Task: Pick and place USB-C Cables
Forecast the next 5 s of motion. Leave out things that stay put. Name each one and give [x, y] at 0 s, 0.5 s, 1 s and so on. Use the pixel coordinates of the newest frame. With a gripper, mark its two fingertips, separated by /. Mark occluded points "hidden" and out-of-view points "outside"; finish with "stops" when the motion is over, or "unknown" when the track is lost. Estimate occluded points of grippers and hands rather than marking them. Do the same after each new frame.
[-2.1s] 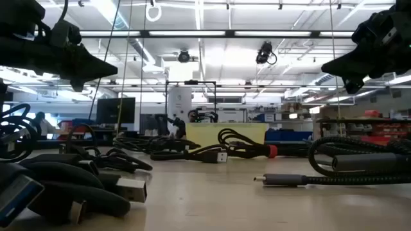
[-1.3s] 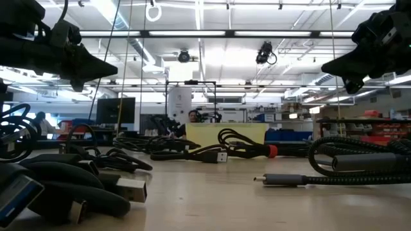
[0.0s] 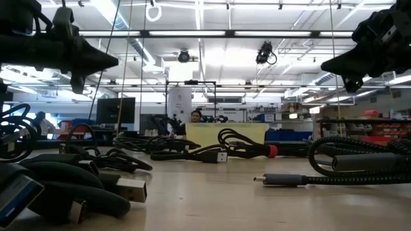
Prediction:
black cable bundle with red strap: [310, 148] [310, 148] [310, 148] [310, 148] [310, 148] [310, 148] [310, 148] [310, 148] [293, 139] [265, 124] [237, 109]
robot's left gripper: [118, 61]/[118, 59] [117, 41]/[117, 39] stops
robot's right gripper: [320, 67]/[320, 69] [329, 4]/[328, 6] [315, 25]/[316, 30] [317, 61]/[323, 66] [326, 107]/[336, 108] [307, 129]/[322, 129] [312, 149]/[328, 146] [314, 146]/[317, 146] [298, 89]/[300, 90] [252, 48]/[253, 50] [233, 92]/[233, 94]

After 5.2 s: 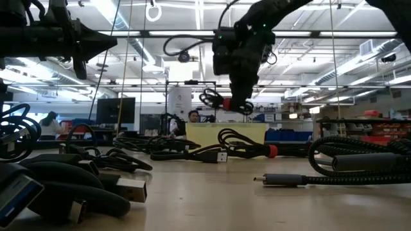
black cable bundle with red strap: [226, 103] [228, 108] [230, 113] [232, 118] [228, 129] [223, 129] [217, 122] [214, 117] hidden hidden hidden
robot's left gripper: [118, 43]/[117, 41] [118, 43]/[117, 41] [118, 43]/[117, 41] [118, 43]/[117, 41] [118, 44]/[118, 43] [118, 45]/[118, 43] [118, 47]/[118, 45] [117, 55]/[117, 54] stops
robot's right gripper: [234, 109]/[234, 110] [236, 116]/[236, 116] [240, 116]/[240, 117] [238, 126]/[238, 126] [232, 140]/[233, 141] [233, 146]/[234, 146] [225, 127]/[226, 130] [210, 100]/[211, 103] [245, 139]/[245, 139] [232, 126]/[230, 127] [236, 140]/[231, 140]

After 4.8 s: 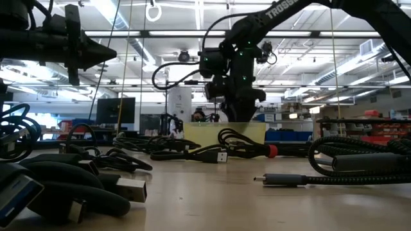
robot's left gripper: [117, 55]/[117, 54] [117, 55]/[117, 54] [117, 55]/[117, 54] [117, 55]/[117, 54] [117, 55]/[117, 54] [117, 56]/[117, 54] [116, 79]/[117, 77] [136, 72]/[141, 67] [157, 97]/[164, 95] [161, 121]/[170, 119] [153, 129]/[162, 128]
robot's right gripper: [238, 136]/[233, 136] [240, 144]/[236, 144] [230, 140]/[229, 140] [220, 129]/[220, 129] [224, 138]/[225, 138] [223, 138]/[225, 138] [197, 72]/[199, 77] outside/[196, 4] outside outside outside

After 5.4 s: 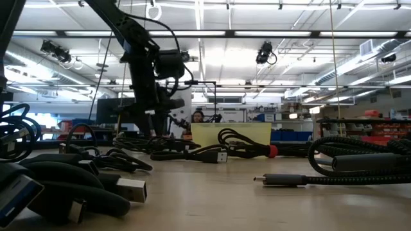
tightly bundled black cable: [152, 142] [162, 135] [179, 124] [201, 110] [220, 99] [228, 105] [226, 123] [223, 135] hidden hidden hidden
robot's left gripper: [151, 142]/[161, 142] [163, 148]/[166, 148] [182, 89]/[183, 88] [202, 72]/[202, 71] [211, 108]/[210, 108] [226, 106]/[226, 105] [219, 127]/[218, 126] [218, 139]/[217, 139] [226, 135]/[224, 134] [210, 89]/[211, 85] [190, 102]/[190, 96]

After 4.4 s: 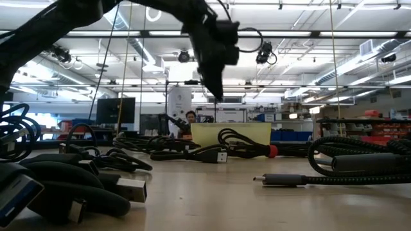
robot's left gripper: [219, 97]/[220, 93] [194, 95]/[195, 89] [180, 116]/[180, 113] [175, 115]/[174, 112] [168, 73]/[168, 70] [161, 48]/[162, 46] [133, 81]/[134, 79] [158, 98]/[156, 96] [177, 88]/[176, 86] [170, 97]/[164, 95] [166, 126]/[158, 125]

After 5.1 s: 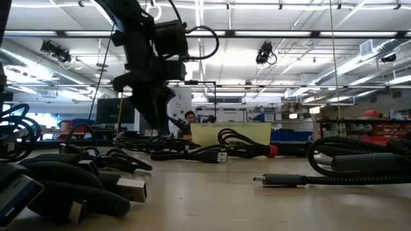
loosely looped black cable: [157, 144] [157, 144] [159, 141] [182, 106] [218, 75] [234, 103] [241, 121] [233, 123] stops
yellow plastic bin: [231, 139] [231, 139] [231, 139] [231, 139] [230, 139] [228, 139] [223, 139] [215, 139] stops
robot's left gripper: [165, 130]/[157, 130] [170, 144]/[162, 145] [167, 147]/[163, 147] [188, 104]/[187, 103] [226, 74]/[226, 74] [247, 111]/[247, 111] [240, 121]/[240, 121] [233, 125]/[233, 125] [232, 109]/[233, 107] [194, 61]/[195, 53] [151, 55]/[151, 47]
robot's right gripper: outside outside outside outside outside outside outside outside outside outside outside/[276, 1]

